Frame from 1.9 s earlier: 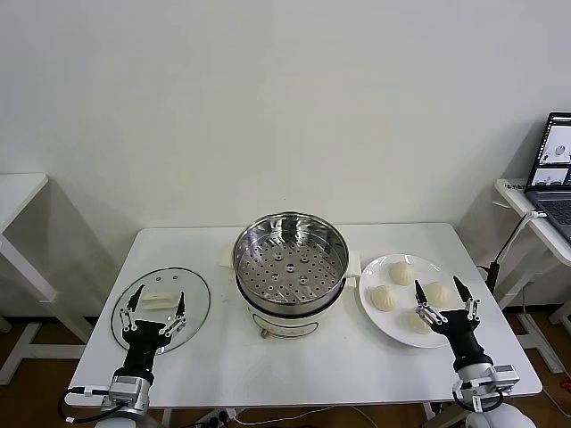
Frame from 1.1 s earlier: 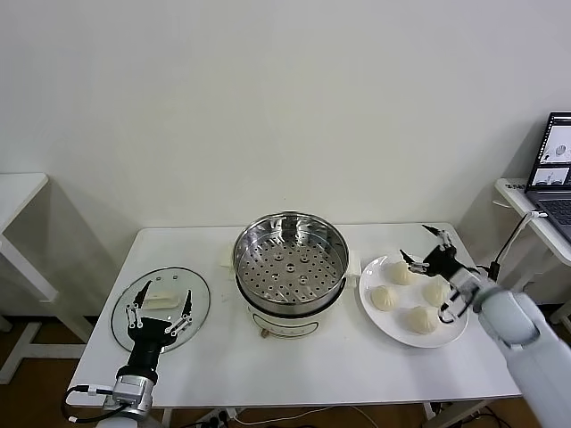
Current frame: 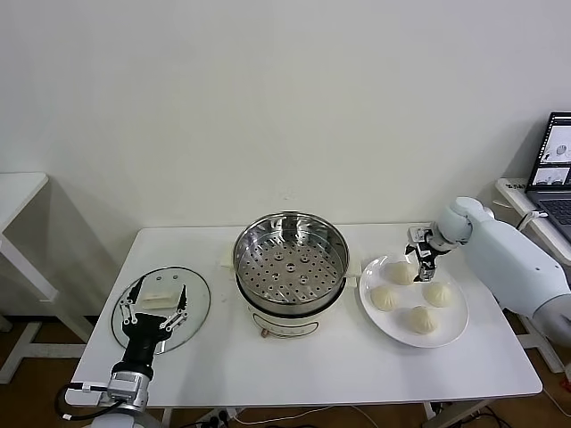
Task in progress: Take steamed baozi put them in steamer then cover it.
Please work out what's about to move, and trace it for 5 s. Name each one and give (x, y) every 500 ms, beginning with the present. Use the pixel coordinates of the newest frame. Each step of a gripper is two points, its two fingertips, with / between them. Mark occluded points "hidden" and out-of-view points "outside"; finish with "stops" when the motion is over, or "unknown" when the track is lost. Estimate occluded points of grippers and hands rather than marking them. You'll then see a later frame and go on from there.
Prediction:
white steamed baozi: (402, 273) (402, 273) (402, 267) (401, 261) (365, 247) (329, 233) (300, 224) (294, 232) (292, 240) stops
robot's left gripper: (142, 278)/(185, 287) (142, 278)/(184, 287) (141, 277)/(184, 286) (142, 278)/(184, 287) (140, 278)/(183, 288) (137, 279)/(180, 288) (132, 280)/(175, 289) (130, 280)/(173, 288) (128, 280)/(171, 289) (133, 278)/(176, 287) (135, 279)/(178, 288)
robot's right gripper: (413, 256)/(421, 283) (409, 260)/(417, 287) (406, 263)/(412, 283) (404, 240)/(412, 260) (363, 200)/(384, 216) (308, 208)/(334, 213) (291, 222)/(314, 225) (286, 232)/(308, 236) (283, 233)/(314, 238) (314, 215)/(348, 225) (378, 233)/(402, 260)

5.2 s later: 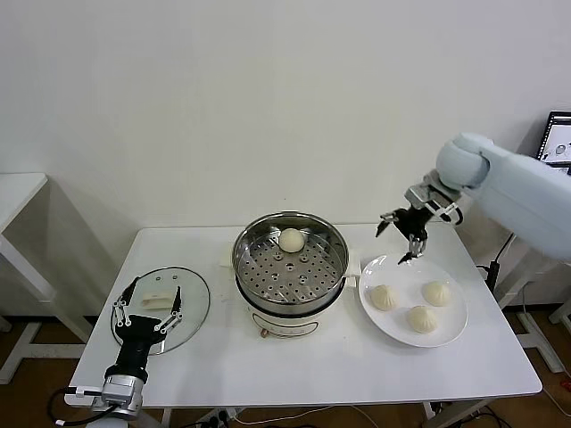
white steamed baozi: (385, 297) (385, 297) (385, 297) (384, 297) (383, 297) (385, 289) (390, 259) (343, 238) (296, 246) (268, 256) (263, 262)
robot's right gripper: (390, 246)/(407, 275) (394, 272)/(404, 300) (389, 281)/(397, 309) (386, 284)/(394, 312) (385, 287)/(392, 311) (395, 277)/(401, 301) (393, 242)/(400, 269) (335, 223)/(341, 251) (283, 234)/(289, 260) (268, 247)/(272, 272) (269, 244)/(272, 272)

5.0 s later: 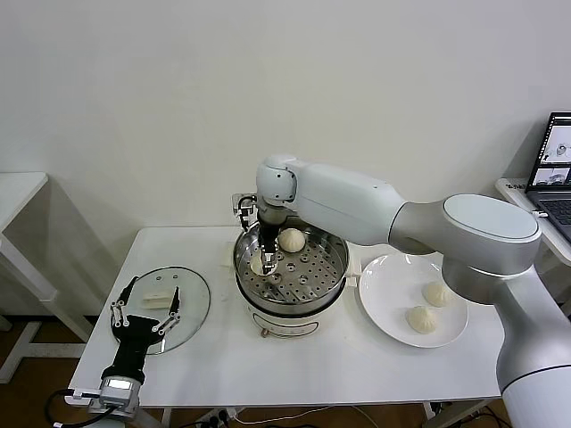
white steamed baozi: (422, 319) (422, 319) (422, 319) (422, 319) (422, 319) (417, 311) (395, 269) (372, 227) (336, 240) (303, 267) (292, 285)
robot's right gripper: (269, 244)/(272, 272) (331, 219)/(340, 249) (405, 265)/(420, 296) (425, 296)/(439, 326) (424, 305)/(436, 335) (422, 308)/(432, 332) (415, 279)/(423, 303) (365, 210)/(383, 233) (311, 234)/(339, 245) (289, 273)/(318, 274) (283, 289)/(311, 286)

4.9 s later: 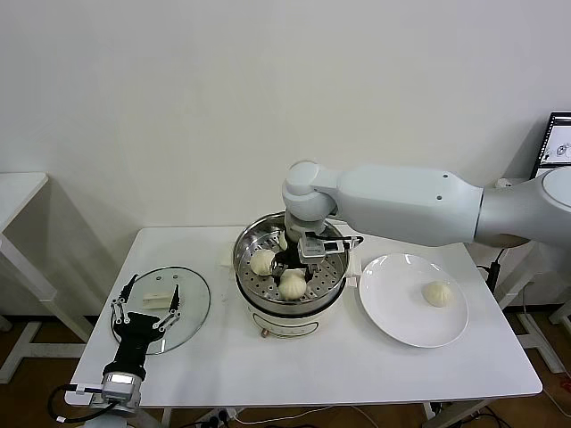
white steamed baozi: (437, 293) (437, 293) (437, 293) (437, 293) (437, 293) (437, 293) (437, 293) (438, 291) (427, 271) (388, 247) (342, 242)
robot's left gripper: (134, 276)/(177, 287) (134, 276)/(177, 286) (137, 278)/(180, 288) (143, 278)/(186, 289) (145, 279)/(188, 291) (145, 279)/(187, 290) (144, 280)/(186, 291) (144, 279)/(186, 290) (146, 277)/(188, 288) (144, 273)/(186, 285) (137, 271)/(180, 282)
robot's right gripper: (283, 287)/(311, 285) (281, 293)/(310, 290) (284, 264)/(320, 267) (371, 228)/(401, 251) (438, 251)/(458, 279) (442, 274)/(456, 302) (434, 282)/(447, 310) (436, 285)/(444, 305) (428, 260)/(437, 281) (384, 236)/(392, 258) (329, 227)/(338, 248)

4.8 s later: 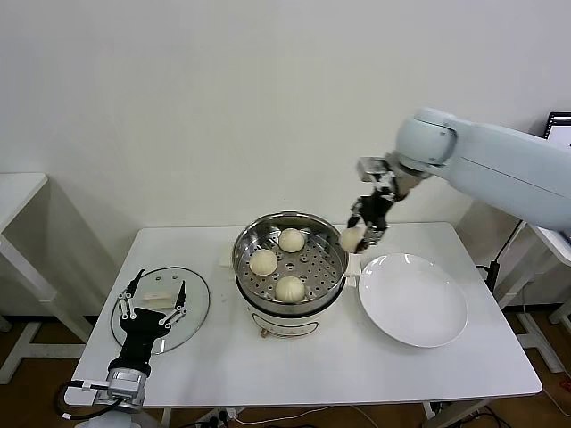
white steamed baozi: (353, 239) (325, 247) (316, 255) (319, 263) stops
robot's left gripper: (140, 271)/(183, 283) (135, 270)/(179, 281) (135, 269)/(179, 281) (135, 269)/(178, 280) (137, 270)/(180, 281) (130, 270)/(174, 279) (129, 264)/(174, 271) (127, 265)/(172, 273) (124, 271)/(162, 284) (148, 295)/(163, 314) (150, 292)/(157, 312)
robot's right gripper: (348, 231)/(357, 253) (316, 237)/(324, 257) (320, 249)/(328, 269) (320, 256)/(328, 276) (322, 241)/(332, 268) (345, 201)/(347, 232) (392, 148)/(369, 174) (440, 186)/(401, 194) (470, 251)/(430, 245) (475, 272)/(435, 262) (475, 283)/(436, 272)

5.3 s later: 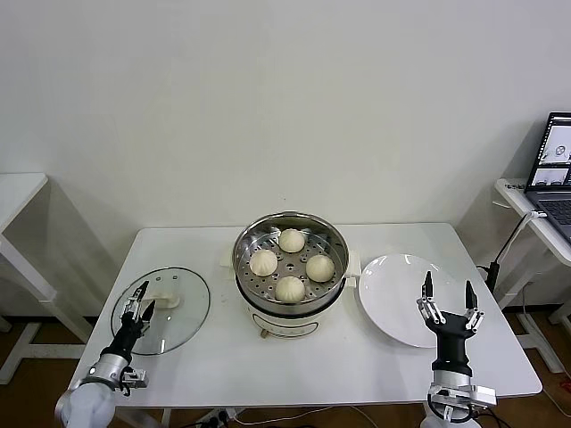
glass lid with white handle: (161, 310) (161, 310) (161, 310) (151, 305) (139, 283) (178, 263) (234, 253) (269, 247) (285, 250) (289, 254) (290, 257)
robot's left gripper: (148, 283)/(155, 303) (153, 276)/(160, 295) (158, 279)/(161, 290) (154, 279)/(155, 282) (129, 249)/(131, 252) (173, 229)/(175, 233) (233, 216)/(234, 220) (270, 213)/(270, 217) (285, 217)/(285, 221) (288, 221)/(288, 225) (290, 224)/(290, 228)
robot's right gripper: (474, 285)/(434, 275) (472, 287)/(433, 278) (472, 289)/(433, 280) (470, 289)/(431, 280) (467, 288)/(428, 279) (469, 291)/(431, 282) (467, 295)/(429, 285) (460, 299)/(422, 290) (454, 301)/(416, 293) (451, 301)/(413, 293) (449, 301)/(412, 294)

